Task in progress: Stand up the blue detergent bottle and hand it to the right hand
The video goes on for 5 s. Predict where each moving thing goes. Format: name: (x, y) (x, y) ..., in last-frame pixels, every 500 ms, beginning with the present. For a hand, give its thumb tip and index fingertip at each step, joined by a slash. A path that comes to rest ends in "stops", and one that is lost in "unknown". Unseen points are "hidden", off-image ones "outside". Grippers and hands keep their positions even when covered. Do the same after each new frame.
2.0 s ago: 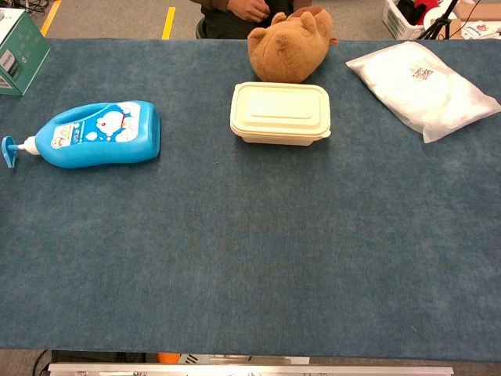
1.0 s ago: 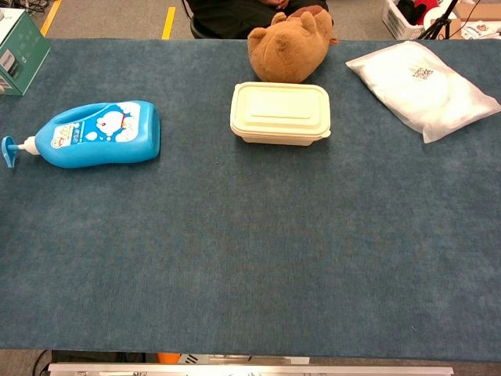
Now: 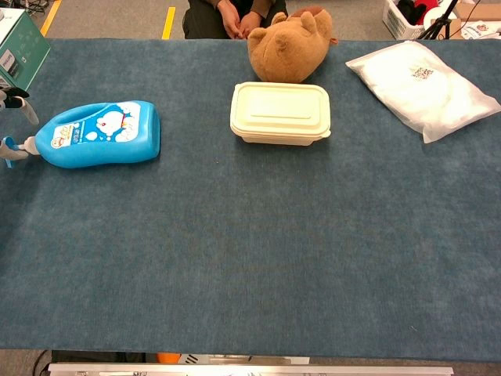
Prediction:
blue detergent bottle: (95, 136) (95, 136) (105, 139) (119, 135) (124, 126) (126, 121) (113, 120) (87, 118) (73, 116) (70, 115) (68, 115)
left robot hand: (27, 155)/(37, 123) (33, 157)/(36, 131) (47, 158)/(48, 133) (52, 142)/(55, 118) (46, 113)/(53, 92) (44, 86)/(45, 75) (39, 65)/(38, 58) (31, 57)/(38, 52) (16, 54)/(29, 49) outside outside

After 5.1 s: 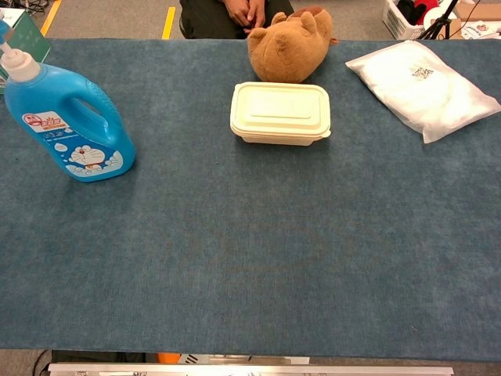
blue detergent bottle: (67, 115) (67, 118) (67, 118) (67, 118) (67, 118) (67, 118) (67, 118) (67, 118) (64, 116) (80, 101) (105, 87)
left robot hand: outside outside outside outside outside outside (40, 150)/(45, 96) (64, 153)/(69, 107) (66, 146)/(71, 109) (80, 133)/(86, 92) (105, 123)/(111, 77)

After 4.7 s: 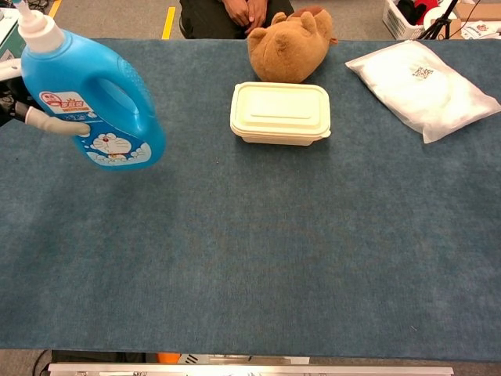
blue detergent bottle: (90, 94) (114, 82) (137, 76) (154, 80) (164, 82) (171, 84) (179, 88) (186, 90) (191, 89) (205, 85) (217, 77)
left robot hand: (90, 128)/(96, 84) (114, 119)/(120, 73) (137, 115)/(142, 67) (153, 118)/(158, 70) (162, 120)/(168, 72) (169, 122)/(175, 73) (177, 125)/(182, 76) (182, 125)/(186, 76) (182, 125)/(187, 72) (170, 127)/(178, 67) (136, 124)/(142, 60)
right robot hand: outside outside (313, 70)/(300, 19) (247, 76)/(236, 30) (215, 81)/(206, 37) (202, 80)/(195, 41) (196, 70)/(193, 44) (193, 57)/(192, 47) (197, 52)/(193, 47) (202, 50)/(201, 43) (214, 42)/(211, 37)

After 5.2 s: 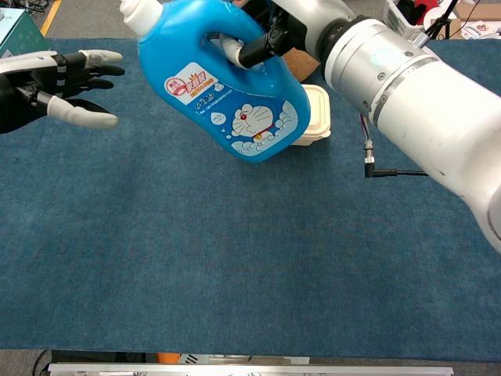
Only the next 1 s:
blue detergent bottle: (219, 73) (240, 60) (262, 57)
left robot hand: (118, 121)/(122, 57) (75, 108)/(74, 43) (56, 101)/(54, 36)
right robot hand: (221, 38)/(214, 34) (254, 17)/(244, 16) (284, 15)/(274, 13)

